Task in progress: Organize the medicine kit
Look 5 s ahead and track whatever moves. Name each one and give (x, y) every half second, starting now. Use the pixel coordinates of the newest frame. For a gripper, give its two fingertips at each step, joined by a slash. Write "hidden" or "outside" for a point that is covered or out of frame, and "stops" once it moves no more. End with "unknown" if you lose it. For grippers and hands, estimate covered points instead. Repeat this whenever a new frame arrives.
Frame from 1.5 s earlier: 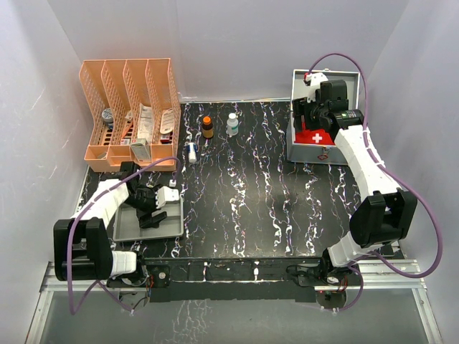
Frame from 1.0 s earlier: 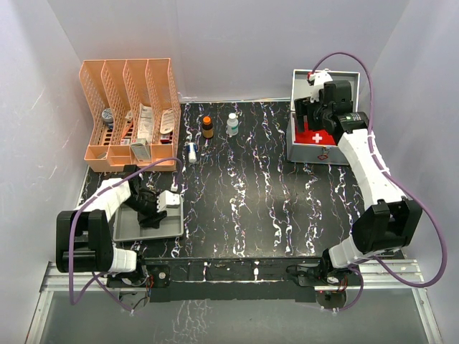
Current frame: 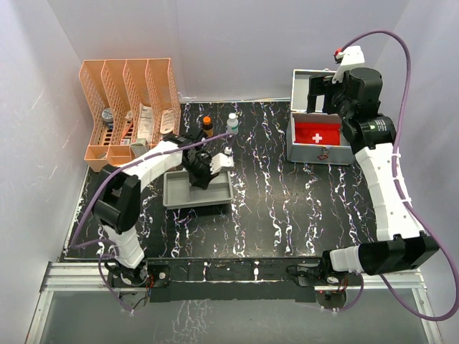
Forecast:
grey divided tray: (198, 188) (210, 189) (223, 190) (233, 191) stops
brown bottle with orange cap: (207, 128) (207, 128) (207, 128) (207, 128) (207, 128) (207, 128) hidden hidden (219, 120) hidden hidden
robot's left gripper: (206, 188)/(206, 189) (239, 188)/(240, 188) (240, 191)/(240, 192) (235, 166)/(240, 185) (200, 120)/(219, 129) (200, 115)/(220, 120) (196, 126)/(215, 129) (205, 130)/(211, 130) (212, 136)/(219, 139) (222, 138)/(224, 146) (229, 178)/(230, 186)
robot's right gripper: (309, 96)/(341, 92) (313, 97)/(347, 94) (319, 98)/(354, 95) (320, 97)/(356, 95) (318, 99)/(352, 98) (317, 103)/(350, 105) (316, 104)/(350, 106) (316, 103)/(349, 107) (313, 107)/(345, 111) (314, 102)/(346, 105) (323, 95)/(358, 99)

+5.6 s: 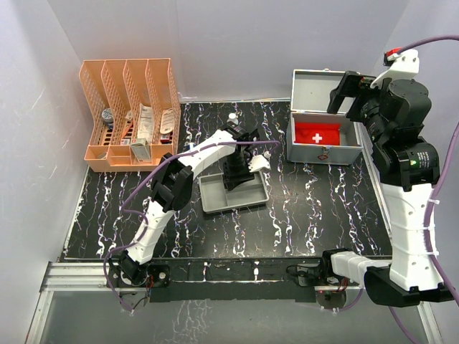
robot's left gripper: (229, 183)/(230, 190) (228, 182)/(230, 190) (229, 178)/(232, 193) (224, 132)/(239, 151) (227, 134)/(244, 145) (225, 124)/(244, 132) (231, 123)/(239, 126) (231, 132)/(238, 136) (229, 135)/(232, 142) (228, 187)/(228, 194) (230, 196)/(231, 203)
robot's right gripper: (333, 91)/(370, 96) (334, 95)/(371, 100) (332, 98)/(369, 102) (331, 101)/(366, 105) (325, 105)/(359, 111) (324, 114)/(357, 121) (323, 115)/(356, 123) (318, 120)/(349, 127) (318, 118)/(350, 124) (328, 123)/(362, 128) (332, 128)/(366, 134)

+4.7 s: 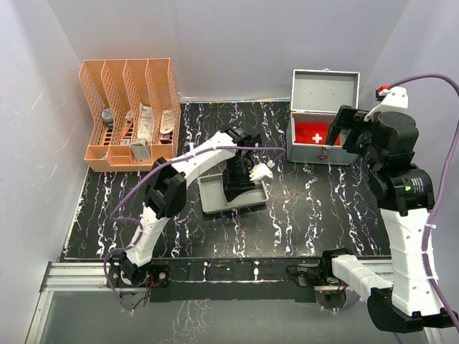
white and blue tube: (192, 153) (192, 153) (192, 153) (192, 153) (192, 153) (192, 153) (193, 153) (194, 154) (194, 155) (197, 153) (209, 157)
robot's left gripper: (229, 193)/(229, 201) (234, 196)/(236, 203) (234, 196)/(236, 203) (234, 195)/(235, 204) (240, 180)/(244, 192) (190, 132)/(205, 136) (192, 138)/(206, 138) (188, 146)/(199, 145) (191, 153)/(197, 153) (195, 149)/(197, 149) (211, 146)/(213, 145)
robot's right gripper: (330, 125)/(364, 131) (334, 129)/(370, 136) (337, 131)/(373, 138) (337, 130)/(372, 137) (335, 131)/(370, 138) (330, 130)/(364, 135) (329, 128)/(362, 136) (327, 123)/(360, 131) (327, 121)/(360, 129) (326, 123)/(359, 131) (325, 125)/(357, 132)

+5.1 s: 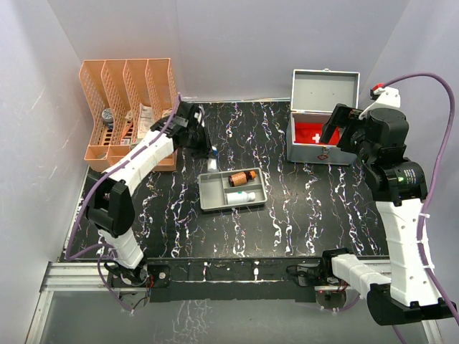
white and blue tube: (212, 159) (216, 178) (214, 187) (212, 195) stops
robot's left gripper: (212, 157)/(214, 157) (215, 175)/(217, 174) (214, 185)/(216, 185) (207, 192)/(218, 189) (208, 177)/(221, 177) (217, 172)/(225, 179) (242, 183)/(245, 189) (243, 188)/(245, 194) (243, 186)/(245, 192) (239, 185)/(241, 191) (238, 187)/(240, 193)
robot's right gripper: (324, 126)/(356, 133) (322, 129)/(354, 136) (323, 131)/(355, 137) (323, 133)/(356, 138) (322, 133)/(355, 139) (314, 136)/(345, 140) (317, 137)/(348, 143) (322, 137)/(354, 143) (323, 137)/(355, 144) stops

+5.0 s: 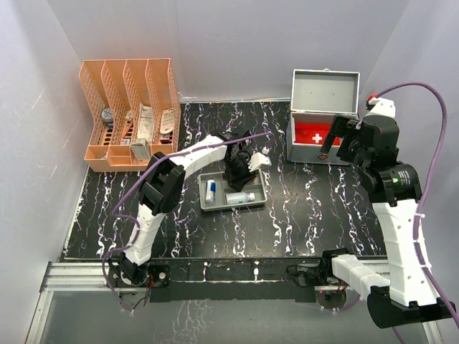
grey divided tray: (232, 189) (232, 189) (231, 191) (229, 192) (228, 194) (226, 196) (222, 197) (218, 199) (213, 201) (211, 200) (208, 193)
brown bottle with orange cap: (242, 178) (242, 178) (241, 181) (239, 182) (238, 183) (235, 184) (232, 185) (227, 187) (223, 188) hidden hidden
white bottle with green label: (240, 197) (240, 198) (238, 198) (236, 198) (235, 200) (233, 201) (230, 202) (226, 204) (223, 204) (220, 203) (216, 198)
white and blue tube: (211, 191) (210, 191) (209, 192) (207, 194) (206, 196) (204, 198) (200, 200) (196, 203) (192, 205) (189, 203) (186, 196)
robot's left gripper: (238, 187)/(239, 193) (238, 192)/(238, 194) (237, 194)/(237, 194) (234, 195)/(234, 195) (233, 196)/(234, 196) (231, 198)/(232, 198) (228, 198)/(229, 199) (223, 200)/(223, 200) (219, 200)/(220, 201) (216, 198)/(216, 199) (213, 193)/(214, 193)
robot's right gripper: (326, 138)/(359, 147) (328, 143)/(361, 151) (327, 143)/(359, 152) (316, 135)/(344, 140) (323, 126)/(342, 129) (314, 116)/(331, 119) (279, 122)/(297, 121) (284, 127)/(303, 127) (284, 138)/(299, 138) (284, 141)/(298, 141) (290, 143)/(292, 143)

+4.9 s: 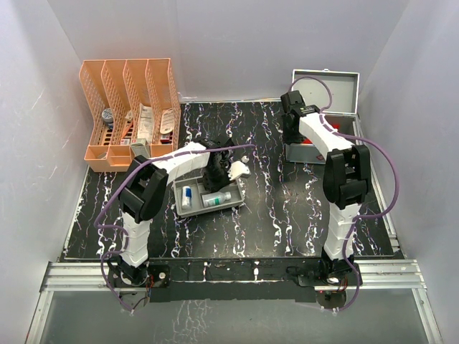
grey divided tray: (208, 194) (207, 188) (208, 177) (201, 170) (187, 168) (180, 167) (177, 166) (175, 165) (175, 163) (196, 156) (209, 155)
white bottle with green label: (217, 199) (216, 192) (215, 182) (208, 173) (196, 170) (189, 168) (186, 167) (184, 165) (184, 164) (204, 159) (217, 159)
white and blue tube: (186, 197) (185, 189) (185, 179) (176, 172) (162, 171) (155, 171) (152, 171) (150, 171) (149, 169) (170, 160) (182, 159)
grey metal case: (323, 122) (323, 123) (323, 129) (308, 136) (284, 144) (270, 147) (264, 146) (258, 146) stops
red first aid pouch: (317, 135) (317, 137) (317, 143) (303, 151) (280, 161) (266, 165) (259, 164) (253, 164) stops
robot's left gripper: (214, 194)/(214, 194) (214, 185)/(214, 186) (215, 174)/(215, 175) (205, 166)/(205, 167) (192, 161)/(193, 162) (185, 162)/(185, 162) (181, 159)/(181, 160) (180, 159)/(181, 159) (179, 159)/(179, 160) (198, 147)/(198, 148) (217, 151)/(217, 152)
robot's right gripper: (289, 143)/(293, 143) (290, 144)/(292, 144) (290, 151)/(293, 151) (278, 160)/(281, 160) (250, 174)/(252, 174) (236, 181)/(239, 181) (226, 177)/(229, 176) (222, 178)/(234, 176) (242, 143)/(258, 145) (293, 145)/(310, 148) (296, 149)/(309, 152)

